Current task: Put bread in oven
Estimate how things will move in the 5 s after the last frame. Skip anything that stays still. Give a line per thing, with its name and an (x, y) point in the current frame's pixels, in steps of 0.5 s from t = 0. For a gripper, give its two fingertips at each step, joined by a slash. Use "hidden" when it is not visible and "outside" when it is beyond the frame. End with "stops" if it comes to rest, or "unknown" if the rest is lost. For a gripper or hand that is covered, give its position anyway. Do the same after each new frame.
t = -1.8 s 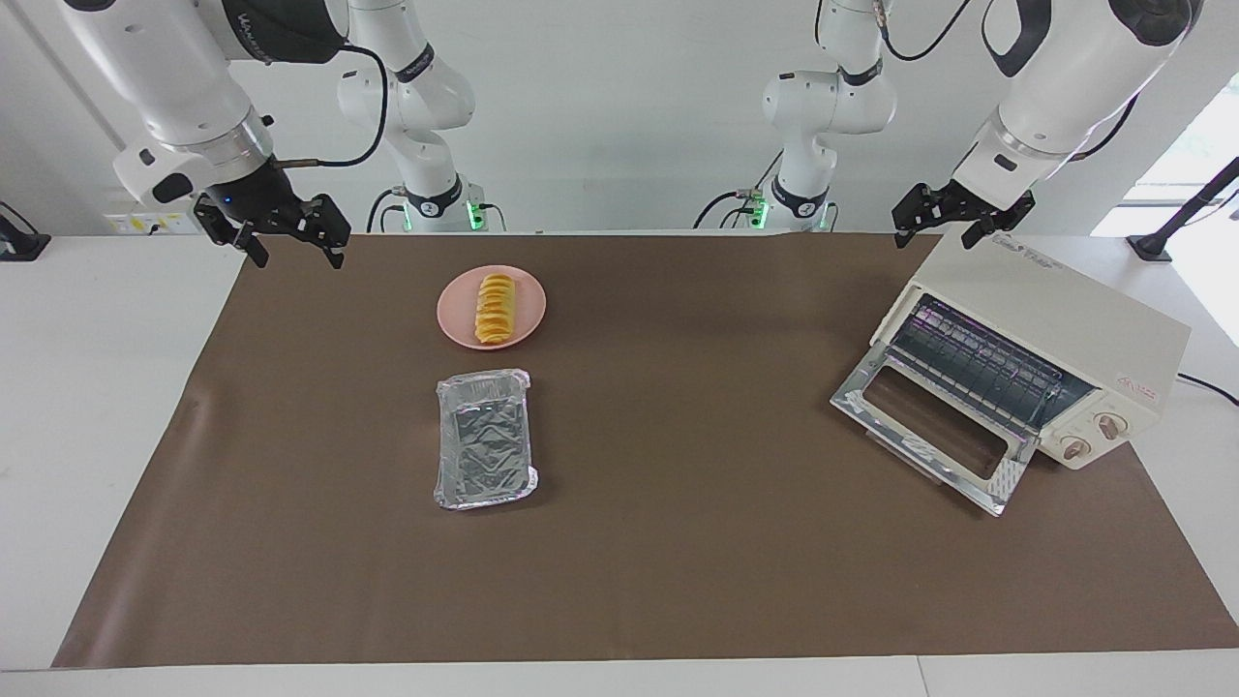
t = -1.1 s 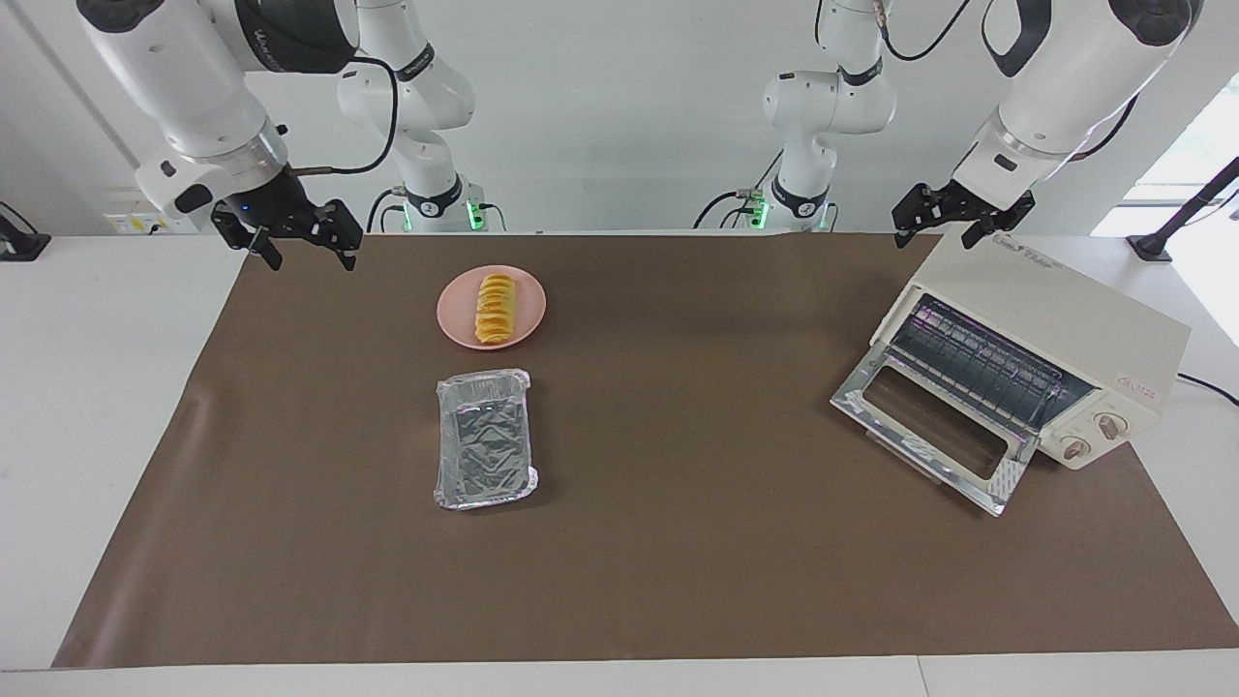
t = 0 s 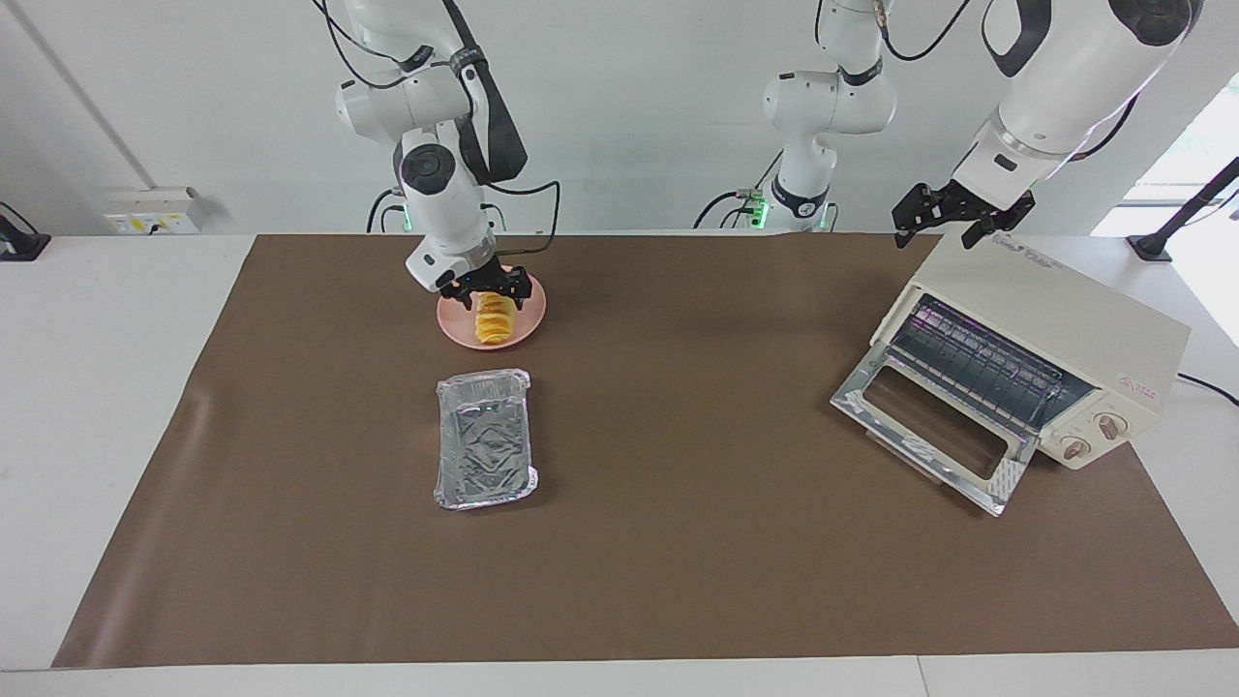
yellow ridged bread loaf: (496, 308) (496, 308) (489, 309) (479, 310) (483, 369) (500, 426) (505, 438) (505, 440) (505, 440) (505, 441) (526, 440)
aluminium foil tray: (486, 438) (486, 438) (486, 438) (486, 438) (487, 438) (488, 438) (487, 433) (486, 432) (486, 432) (487, 432) (512, 428)
robot's right gripper: (471, 308)/(518, 307) (479, 313)/(516, 314) (495, 306)/(503, 307) (477, 306)/(483, 306) (477, 384)/(483, 384) (497, 439)/(503, 438) (499, 447)/(505, 446) (451, 442)/(498, 435) (407, 438)/(461, 433) (437, 436)/(450, 434) (463, 427)/(465, 427)

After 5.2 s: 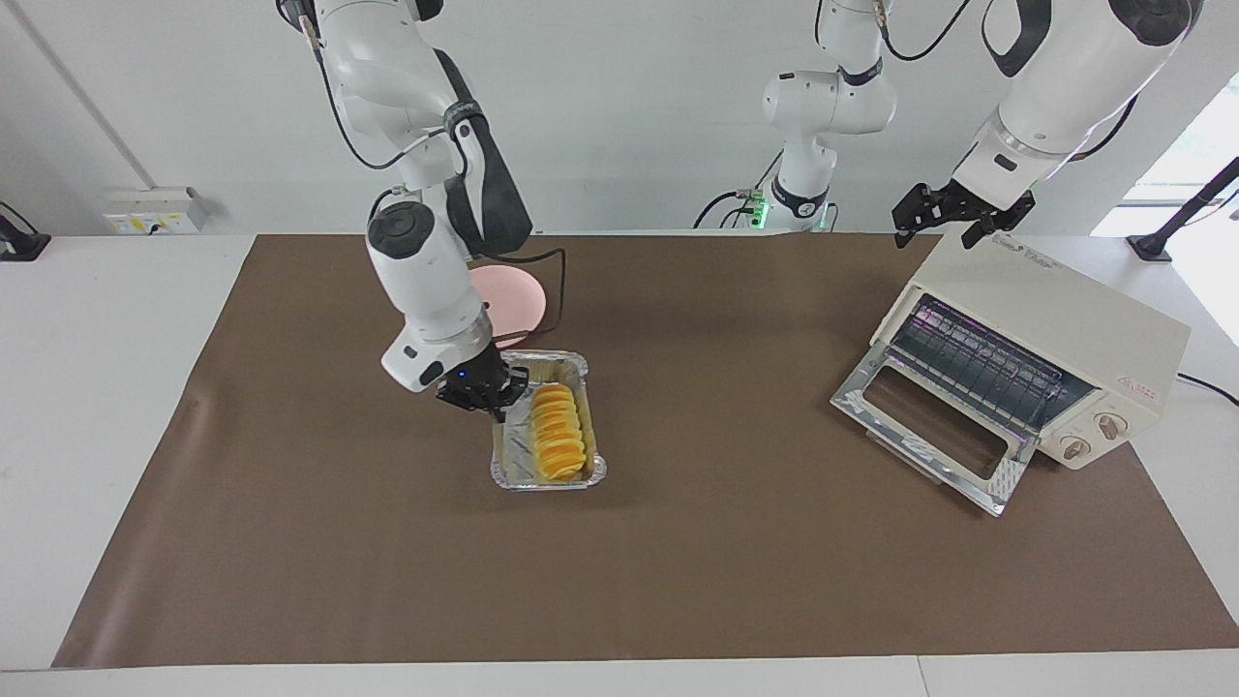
yellow ridged bread loaf: (558, 432) (696, 398) (724, 413) (719, 418) (718, 418) (718, 418) (718, 418) (718, 418) (730, 415) (820, 412) (895, 398)
aluminium foil tray: (544, 420) (692, 390) (720, 404) (710, 408) (709, 409) (709, 409) (709, 409) (709, 409) (721, 407) (810, 404) (885, 393)
robot's left gripper: (905, 242)/(967, 242) (905, 242)/(967, 242) (905, 242)/(967, 242) (899, 240)/(962, 241) (864, 241)/(929, 243) (744, 333)/(807, 339) (643, 401)/(696, 405) (640, 406)/(680, 408) (668, 401)/(669, 402) (754, 402)/(755, 402) (869, 399)/(870, 399)
robot's right gripper: (500, 419)/(501, 419) (640, 390)/(641, 390) (675, 407)/(676, 407) (660, 410)/(676, 408) (563, 350)/(622, 342) (353, 296)/(424, 287) (274, 270)/(345, 267) stops

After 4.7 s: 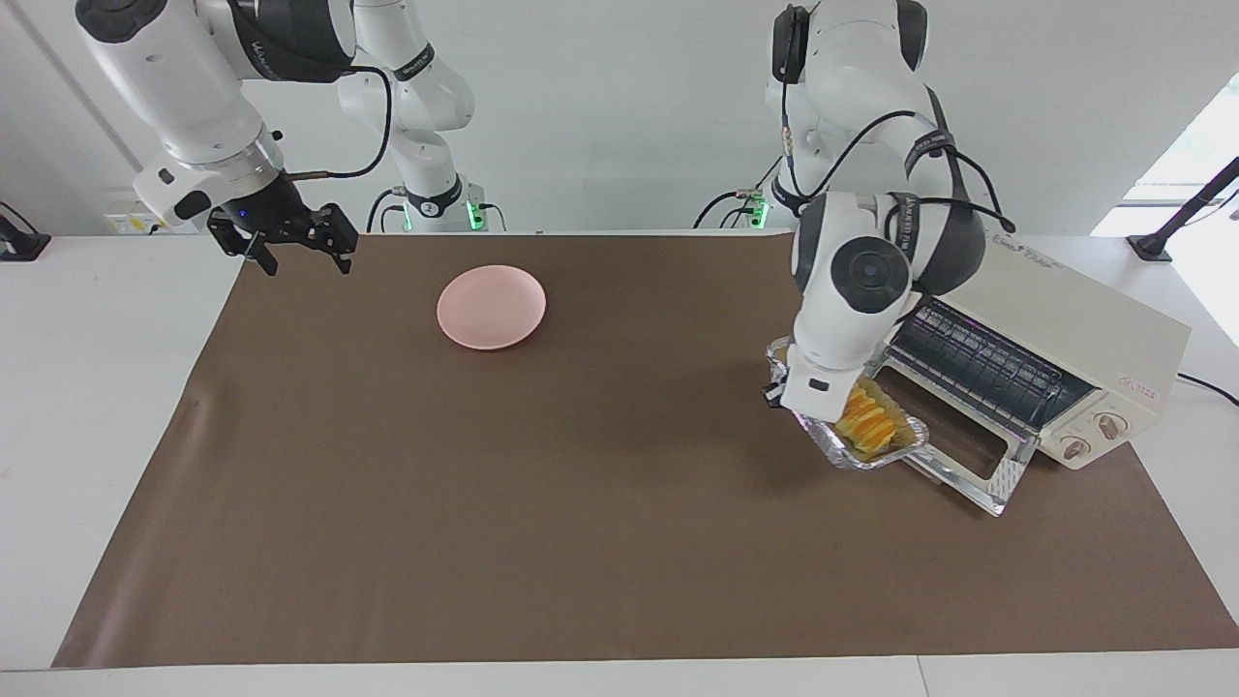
yellow ridged bread loaf: (858, 410) (912, 392) (966, 373) (982, 360) (988, 354) stops
aluminium foil tray: (846, 403) (902, 389) (958, 375) (977, 364) (984, 360) stops
robot's left gripper: (797, 403)/(798, 403) (895, 399)/(896, 398) (941, 393)/(942, 393) (953, 377)/(954, 376) (957, 374)/(957, 373) (956, 391)/(991, 366) (983, 359)/(1041, 340) (972, 252)/(1032, 251) (924, 214)/(985, 221) (922, 230)/(984, 236) (923, 237)/(985, 243)

